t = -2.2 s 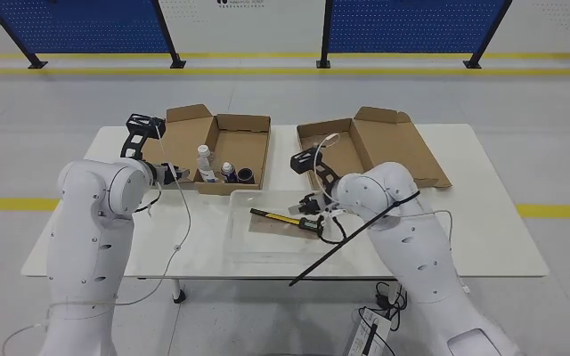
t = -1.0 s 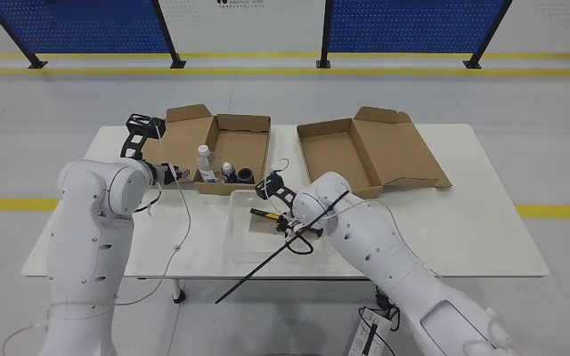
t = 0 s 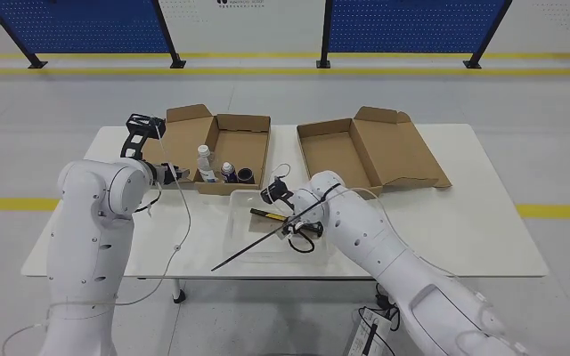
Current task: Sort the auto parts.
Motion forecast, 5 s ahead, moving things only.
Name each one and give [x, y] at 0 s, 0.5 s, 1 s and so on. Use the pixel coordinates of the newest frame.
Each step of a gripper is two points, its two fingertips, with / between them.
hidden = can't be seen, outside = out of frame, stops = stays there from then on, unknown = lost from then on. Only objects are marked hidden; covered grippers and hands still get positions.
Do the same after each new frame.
yellow and black hammer: [289, 222] [289, 222] [289, 222] [289, 222] [288, 222] [285, 222] [284, 222] [279, 225] [275, 230] stops
robot's right gripper: [278, 240]/[311, 211] [277, 248]/[308, 218] [278, 247]/[308, 217] [279, 250]/[310, 220] [276, 258]/[305, 226] [281, 248]/[311, 218] [277, 252]/[307, 223] [273, 258]/[300, 229] [273, 259]/[299, 226] [282, 253]/[306, 219] [281, 246]/[299, 219]

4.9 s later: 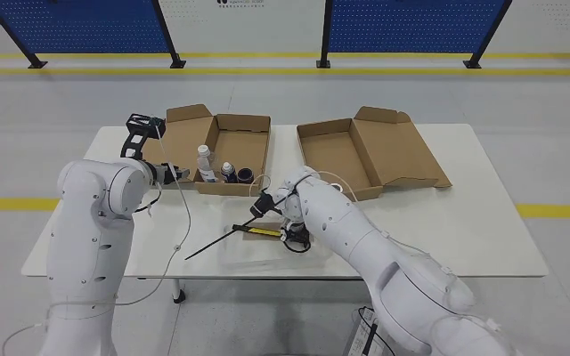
yellow and black hammer: [273, 233] [273, 234] [273, 232] [274, 230] [276, 230] [274, 229] [271, 229] [265, 228] [251, 225] [251, 222] [253, 212]
robot's right gripper: [284, 247]/[301, 222] [283, 245]/[295, 226] [281, 243]/[291, 228] [284, 240]/[290, 231] [285, 242]/[294, 229] [288, 243]/[299, 227] [285, 245]/[294, 232] [275, 238]/[282, 229] [260, 239]/[267, 229] [260, 238]/[268, 229] [260, 230]/[266, 222]

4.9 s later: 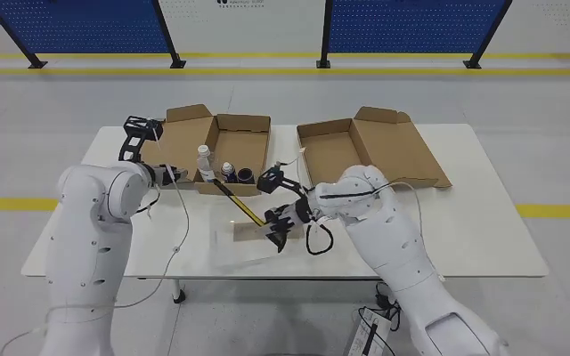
yellow and black hammer: [252, 216] [259, 197] [265, 178] [307, 146] [347, 136] [351, 150] [351, 157] [342, 167] [340, 172] stops
robot's left gripper: [135, 163]/[190, 176] [128, 164]/[185, 174] [131, 162]/[187, 174] [134, 159]/[190, 171] [136, 157]/[192, 169] [133, 155]/[189, 166] [130, 154]/[187, 164] [130, 153]/[187, 164] [130, 154]/[187, 164] [131, 154]/[188, 163] [125, 156]/[183, 161]
robot's right gripper: [261, 233]/[267, 225] [257, 225]/[262, 217] [264, 210]/[271, 203] [306, 160]/[316, 158] [348, 148]/[360, 147] [348, 164]/[359, 162] [346, 171]/[358, 170] [343, 174]/[360, 173] [335, 158]/[355, 157] [319, 132]/[320, 132] [347, 145]/[348, 145]

